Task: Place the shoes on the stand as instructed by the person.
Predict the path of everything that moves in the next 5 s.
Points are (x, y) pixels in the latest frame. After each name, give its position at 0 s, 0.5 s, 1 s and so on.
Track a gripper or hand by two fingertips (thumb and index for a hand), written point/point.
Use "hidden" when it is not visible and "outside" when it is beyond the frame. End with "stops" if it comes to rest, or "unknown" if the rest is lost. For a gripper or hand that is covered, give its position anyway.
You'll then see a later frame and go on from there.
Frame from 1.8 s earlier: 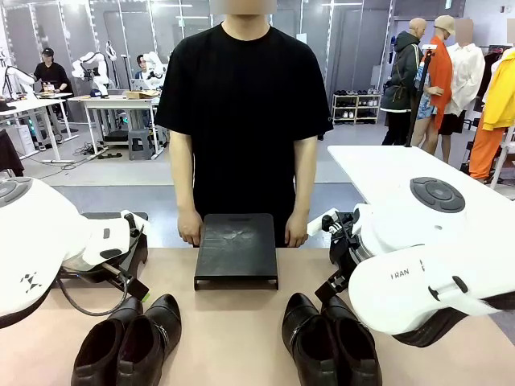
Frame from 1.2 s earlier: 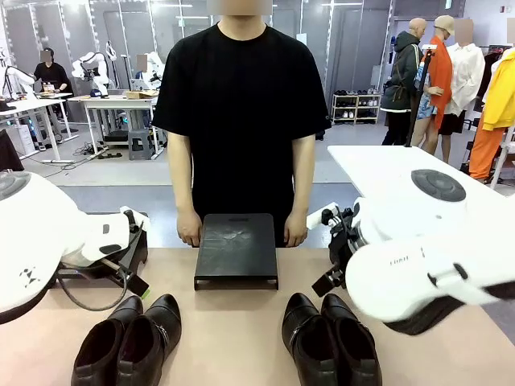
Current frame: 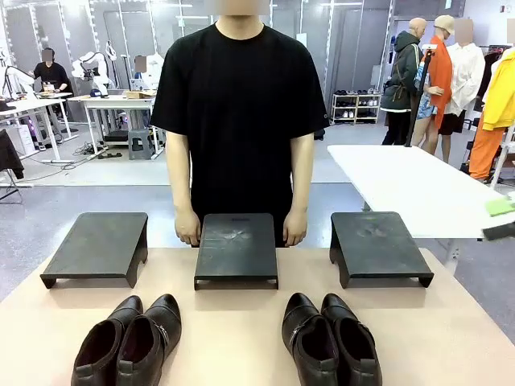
hand on the left: (199, 238)/(196, 245) (199, 238)/(196, 245) (200, 238)/(196, 245) (200, 238)/(196, 245) (199, 239)/(195, 246) (193, 242)/(190, 247) (184, 243)/(180, 249) (175, 244)/(170, 250) (171, 245)/(166, 251) (188, 243)/(183, 249) (204, 239)/(200, 246)
hand on the right: (284, 240)/(287, 247) (284, 240)/(287, 247) (284, 240)/(286, 247) (284, 239)/(286, 247) (283, 236)/(286, 244) (285, 222)/(289, 230) (290, 203)/(302, 213) (295, 185)/(315, 196) (301, 172)/(328, 185) (310, 176)/(337, 193) (314, 173)/(339, 194)
robot's right gripper: (487, 238)/(490, 212) outside outside outside outside outside outside outside outside outside (475, 270)/(441, 241)

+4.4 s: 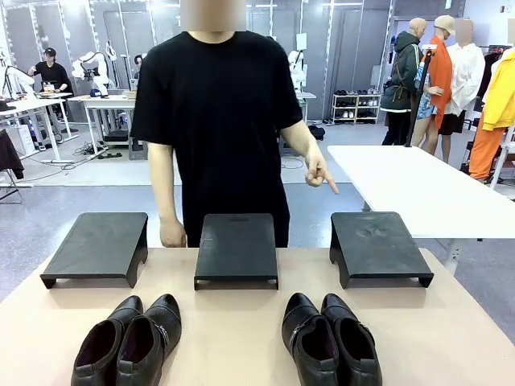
pair of black dress shoes: (332, 344) (332, 344) (332, 344) (332, 344) (332, 344) (332, 344) (332, 344) (332, 344) (339, 335) (366, 308) (401, 271)
hand on the left: (184, 244)/(179, 249) (204, 240)/(200, 246) stops
robot's right gripper: outside (499, 265)/(469, 233) (409, 292)/(370, 274) (372, 311)/(329, 299) (355, 335)/(311, 328) (355, 350)/(310, 346) (345, 361)/(319, 361) (332, 364)/(331, 364) (335, 358)/(330, 358) (366, 315)/(362, 315) (423, 283)/(419, 283)

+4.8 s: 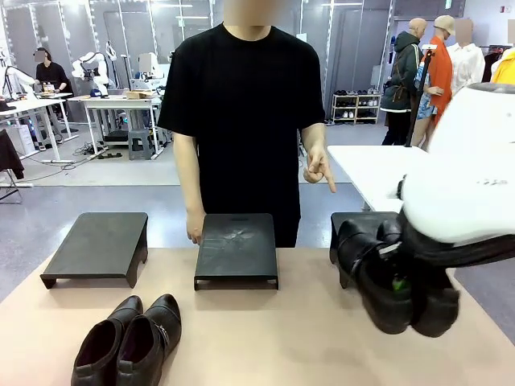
pair of black dress shoes: (399, 277) (405, 263) (411, 249) (417, 235) (395, 225) (380, 224) (374, 228) (375, 230) stops
robot's right gripper: (403, 288)/(399, 288) (431, 282)/(427, 282) (432, 288)/(428, 288) (424, 245)/(420, 245) (402, 232)/(398, 232) (384, 234)/(381, 235) (379, 237)/(376, 237) (381, 240)/(378, 240) (394, 236)/(368, 236) (397, 234)/(366, 233) (397, 232)/(365, 231)

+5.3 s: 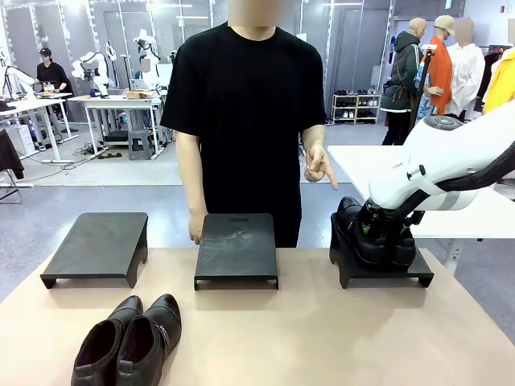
hand on the left: (204, 238)/(200, 244) (208, 236)/(203, 242) (216, 231)/(210, 238) (225, 228)/(220, 237) (225, 224)/(218, 232) (206, 224)/(202, 230) (172, 201)/(164, 202) (127, 100)/(113, 92) (133, 173)/(114, 183) (134, 186)/(116, 200) (140, 186)/(123, 202)
hand on the right: (311, 168)/(336, 189) (311, 170)/(333, 191) (296, 196)/(303, 203) (316, 232)/(321, 238) (310, 240)/(313, 246) (293, 242)/(298, 246) (277, 237)/(282, 242) (271, 232)/(277, 237) (283, 226)/(288, 229) (280, 230)/(286, 233) (283, 235)/(289, 238)
robot's right gripper: (397, 233)/(365, 231) (397, 233)/(365, 231) (398, 224)/(365, 220) (432, 235)/(404, 219) (502, 300)/(502, 272) outside stops

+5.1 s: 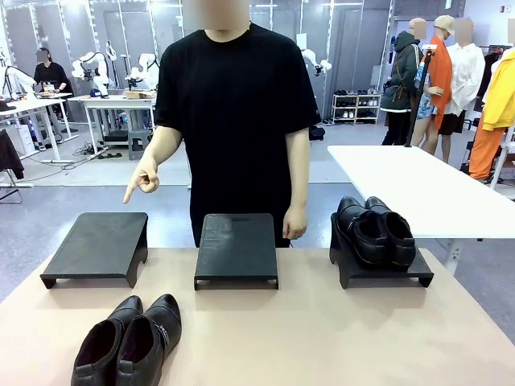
pair of black dress shoes: (127, 345) (127, 345) (127, 345) (127, 345) (127, 345) (127, 345) (127, 345) (127, 345) (127, 344) (126, 340) (103, 320)
hand on the left: (142, 187)/(125, 203) (147, 181)/(128, 197) (151, 180)/(132, 195) (151, 179)/(133, 194) stops
hand on the right: (284, 236)/(290, 239) (293, 239)/(298, 241) (298, 241)/(304, 245) stops
robot's left gripper: outside outside (36, 262)/outside (94, 297)/(46, 302) (124, 313)/(76, 315) (144, 323)/(97, 329) (146, 331)/(100, 336) (132, 350)/(117, 352) (126, 355)/(126, 355) (129, 352)/(125, 353) (101, 302)/(96, 302)

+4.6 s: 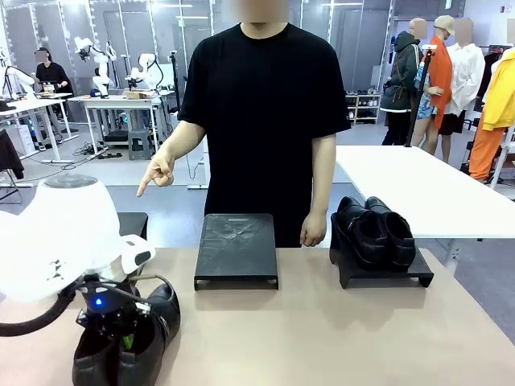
pair of black dress shoes: (126, 339) (97, 315) (67, 291) (44, 268) (48, 251) (74, 232) (91, 225) (97, 225) (101, 228) (102, 232) (102, 234)
hand on the left: (155, 180)/(138, 196) (155, 179)/(137, 194) (154, 177)/(136, 192) (154, 176)/(136, 190) (156, 175)/(137, 190) (157, 173)/(140, 188) stops
robot's left gripper: (129, 348)/(125, 348) (88, 293)/(84, 292) (44, 278)/(40, 278) (39, 279)/(35, 278) (42, 260)/(37, 260) (76, 232)/(72, 231) (93, 226)/(90, 226) (95, 229)/(91, 229) (100, 231)/(96, 232) (107, 232)/(90, 232) (110, 226)/(86, 226)

